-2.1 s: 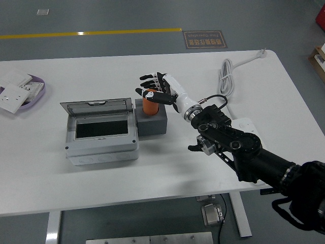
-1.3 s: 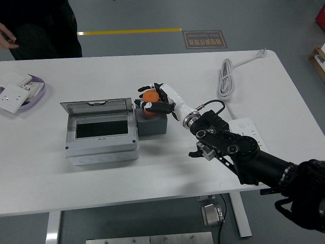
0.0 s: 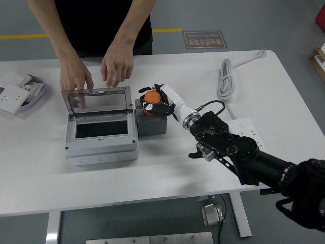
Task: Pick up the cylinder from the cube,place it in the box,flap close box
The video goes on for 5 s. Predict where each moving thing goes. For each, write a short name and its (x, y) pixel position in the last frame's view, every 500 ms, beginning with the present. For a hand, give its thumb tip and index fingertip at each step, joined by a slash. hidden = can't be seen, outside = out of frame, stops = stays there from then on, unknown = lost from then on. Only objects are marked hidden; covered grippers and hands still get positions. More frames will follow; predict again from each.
orange cylinder: (151, 103) (153, 103) (147, 99) (138, 89) (122, 89) (96, 111) (106, 119) (117, 119) (123, 122) (124, 121) (119, 121)
white and black robot hand: (143, 104)/(139, 91) (144, 103)/(139, 93) (138, 95)/(133, 87) (129, 84)/(122, 78) (108, 85)/(101, 76) (77, 120)/(70, 116) (94, 130)/(85, 125) (109, 128)/(100, 121) (113, 131)/(103, 122) (113, 129)/(104, 121) (107, 134)/(100, 115)
human hand on the left: (91, 88)/(83, 108) (87, 89)/(83, 108) (84, 89)/(82, 109) (83, 88)/(83, 108) (84, 88)/(85, 108) stops
human hand on the right: (104, 80)/(109, 87) (108, 86)/(111, 101) (107, 88)/(110, 106) (107, 89)/(110, 106) (109, 89)/(112, 107) stops

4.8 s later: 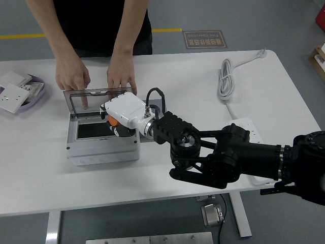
orange cylinder: (121, 119) (115, 123) (108, 127) stops
tinted transparent box flap: (100, 102) (100, 102) (100, 102) (100, 102) (100, 102) (101, 114) (102, 125) stops
white and black robot hand: (110, 128)/(103, 118) (102, 143)/(96, 111) (91, 141)/(87, 110) (76, 113)/(76, 82) (92, 102)/(96, 74) (84, 128)/(84, 97) (80, 145)/(77, 113) (106, 118)/(108, 90) (152, 89)/(157, 70) (184, 94)/(189, 84) (184, 98)/(189, 89)
human hand on the left: (86, 88)/(85, 108) (86, 88)/(86, 108) (86, 88)/(86, 108) (83, 90)/(71, 101) (82, 92)/(69, 111) (82, 96)/(68, 117) (68, 74)/(59, 93) (46, 38)/(48, 52) outside outside outside
human hand on the right: (109, 88)/(112, 104) (109, 88)/(112, 104) (109, 88)/(113, 104) (113, 87)/(120, 104) (118, 88)/(133, 109) (119, 93)/(137, 110) (112, 78)/(125, 89) (99, 51)/(106, 59) outside outside outside

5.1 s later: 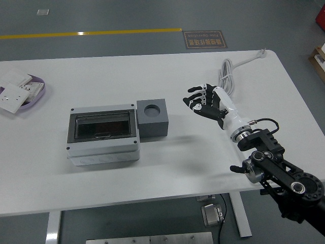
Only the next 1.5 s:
white and black robot hand: (183, 100)/(188, 91) (174, 107)/(179, 99) (187, 93)/(192, 85) (192, 87)/(197, 79)

